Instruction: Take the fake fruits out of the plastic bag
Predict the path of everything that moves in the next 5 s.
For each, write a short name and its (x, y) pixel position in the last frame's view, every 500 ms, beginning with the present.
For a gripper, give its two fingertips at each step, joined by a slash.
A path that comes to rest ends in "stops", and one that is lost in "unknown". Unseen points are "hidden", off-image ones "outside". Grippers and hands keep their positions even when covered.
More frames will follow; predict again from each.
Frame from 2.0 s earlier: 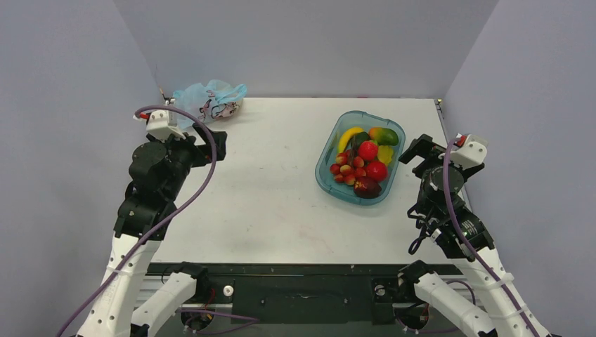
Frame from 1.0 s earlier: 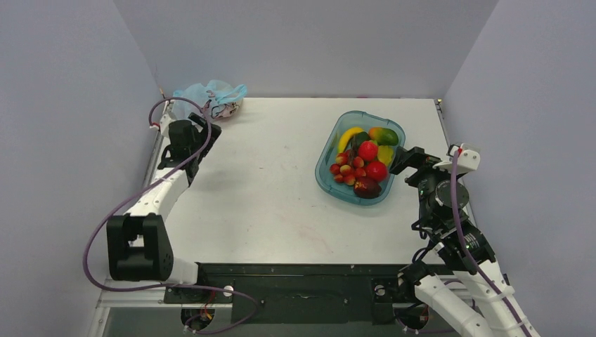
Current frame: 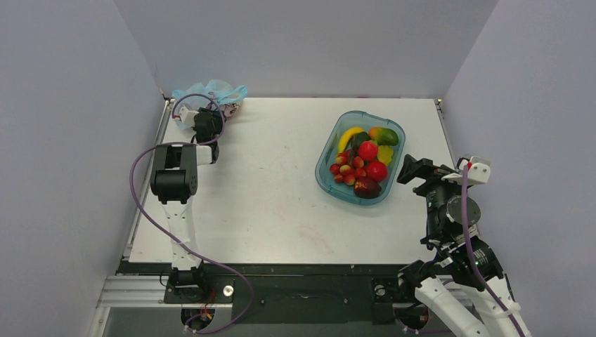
light blue printed plastic bag: (210, 102) (213, 111) (247, 147) (265, 187) (265, 187) (264, 188) (264, 189) (266, 189) (268, 188) (269, 189) (273, 192)
robot's left gripper: (217, 117)/(220, 111) (220, 123)/(220, 122) (252, 170)/(253, 169) (248, 208)/(257, 203) (245, 199)/(256, 195) (244, 171)/(259, 172) (251, 178)/(260, 181) (262, 178)/(264, 178) (266, 177)/(267, 177) (264, 177)/(266, 177) (253, 171)/(254, 172)
robot's right gripper: (406, 155)/(440, 164) (399, 154)/(432, 163) (378, 157)/(407, 163) (352, 169)/(380, 173) (314, 185)/(342, 184) (289, 195)/(313, 195) (276, 194)/(298, 195) (269, 191)/(284, 193) (272, 186)/(281, 187) (279, 188)/(280, 188) (291, 190)/(293, 190)

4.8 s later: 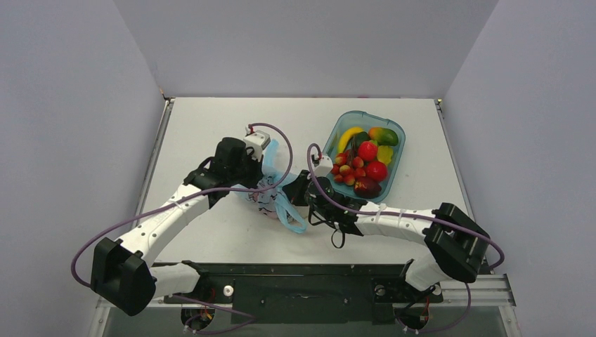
light blue printed plastic bag: (270, 191) (276, 194) (276, 196) (273, 202) (272, 202) (274, 203) (275, 206) (275, 205) (275, 201) (272, 198) (270, 198)
robot's left gripper: (261, 174)/(262, 175) (251, 171)/(253, 172) (258, 164)/(272, 172) (272, 178)/(280, 185) (267, 177)/(269, 178) (243, 165)/(245, 166) (267, 175)/(276, 183) (277, 187)/(281, 191) (266, 177)/(267, 178) (248, 167)/(249, 168) (252, 169)/(253, 170)
robot's right gripper: (284, 187)/(285, 188) (295, 192)/(296, 192) (292, 199)/(293, 199) (289, 201)/(291, 201) (295, 194)/(296, 194) (302, 200)/(303, 199) (303, 202)/(305, 201) (304, 201)/(305, 201) (305, 196)/(307, 196) (307, 199)/(308, 199) (299, 191)/(312, 187)

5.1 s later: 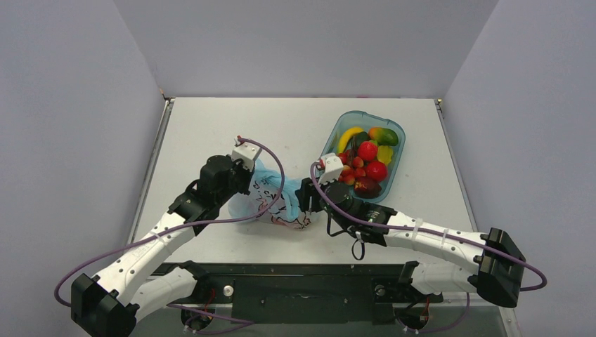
light blue printed plastic bag: (270, 197) (269, 197) (269, 196) (268, 195) (268, 198) (265, 204) (264, 206) (264, 207) (257, 197) stops
robot's left gripper: (252, 169)/(254, 170) (252, 169)/(253, 170) (252, 169)/(253, 170) (248, 167)/(250, 168) (240, 169)/(248, 170) (252, 162)/(265, 166) (262, 181)/(269, 186) (259, 182)/(260, 182) (210, 167)/(212, 166) (213, 165)/(214, 164) (221, 165)/(222, 164)
robot's right gripper: (297, 191)/(313, 186) (286, 194)/(300, 177) (291, 177)/(292, 176) (294, 175)/(296, 175) (302, 173)/(304, 173) (289, 181)/(290, 181) (288, 183)/(289, 182) (291, 181)/(292, 181) (297, 176)/(298, 176) (284, 178)/(300, 172) (267, 172)/(288, 149)

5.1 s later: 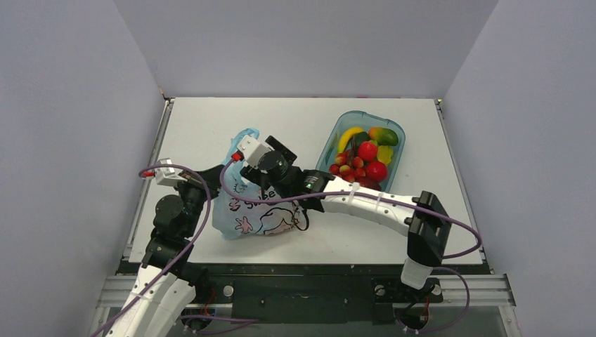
light blue printed plastic bag: (257, 195) (266, 192) (274, 193) (275, 193) (265, 184) (230, 156) (226, 168) (236, 180) (233, 187) stops
robot's left gripper: (222, 165)/(223, 164) (218, 166)/(219, 165) (217, 167)/(226, 162) (238, 136)/(257, 140) (248, 138)/(250, 138) (153, 92)/(155, 91) (192, 165)/(193, 165) (209, 185)/(210, 185) (213, 194)/(214, 194) (217, 196)/(217, 196) (218, 206)/(226, 200)
robot's right gripper: (261, 168)/(275, 151) (290, 151)/(292, 151) (310, 149)/(311, 150) (303, 151)/(305, 151) (294, 143)/(295, 144) (258, 92)/(260, 92) (263, 146)/(270, 145) (267, 163)/(291, 164) (260, 186)/(279, 200) (268, 200)/(288, 212) (262, 204)/(264, 205)

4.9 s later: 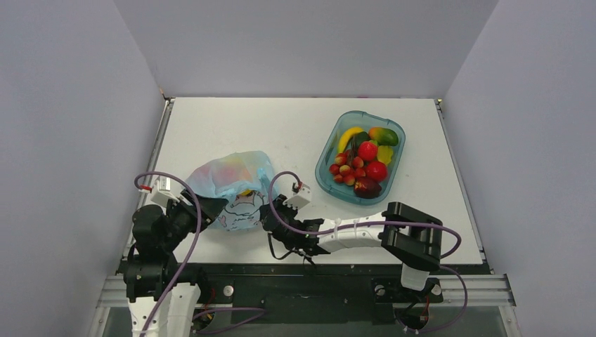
light blue printed plastic bag: (233, 189) (239, 182) (246, 183) (244, 185) (249, 183) (253, 188) (251, 188) (250, 190) (254, 196) (255, 193) (257, 193)
orange-yellow fake fruit: (244, 189) hidden (252, 179) hidden hidden hidden hidden hidden hidden hidden hidden
robot's left gripper: (218, 205)/(226, 199) (203, 192)/(216, 188) (238, 194)/(250, 189) (277, 207)/(285, 208) (267, 224)/(275, 223) (263, 225)/(274, 222) (250, 213)/(264, 211) (241, 183)/(256, 180) (251, 172)/(271, 173) (252, 177)/(271, 183) (263, 176)/(265, 177)
robot's right gripper: (262, 206)/(264, 207) (275, 184)/(276, 184) (280, 187)/(281, 187) (283, 181)/(284, 181) (275, 173)/(290, 172) (279, 202)/(299, 196) (278, 210)/(284, 206) (277, 215)/(294, 199) (282, 233)/(298, 213) (291, 226)/(310, 211) (298, 208)/(316, 210)

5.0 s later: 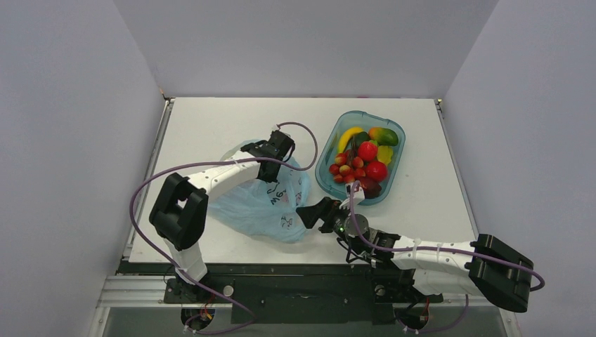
light blue printed plastic bag: (257, 193) (260, 196) (261, 197) (261, 200) (258, 197) (252, 194) (247, 191) (245, 188) (243, 177) (243, 175) (245, 191)
orange-yellow fake fruit: hidden hidden hidden hidden (265, 180) (260, 175) (263, 180) (263, 178) (260, 170) (249, 165) hidden
robot's left gripper: (263, 176)/(264, 177) (265, 168)/(267, 168) (256, 172)/(267, 173) (258, 182)/(273, 187) (261, 176)/(262, 176) (246, 167)/(248, 167) (237, 153)/(239, 153) (236, 153)/(238, 153) (239, 146)/(241, 146) (238, 137)/(240, 137) (234, 155)/(235, 155)
robot's right gripper: (297, 209)/(315, 210) (298, 209)/(308, 209) (281, 222)/(282, 221) (273, 227)/(274, 226) (266, 241)/(266, 239) (254, 251)/(254, 249) (251, 269)/(258, 241) (279, 233)/(293, 209) (259, 234)/(270, 220) (219, 243)/(219, 242) (243, 258)/(254, 229)

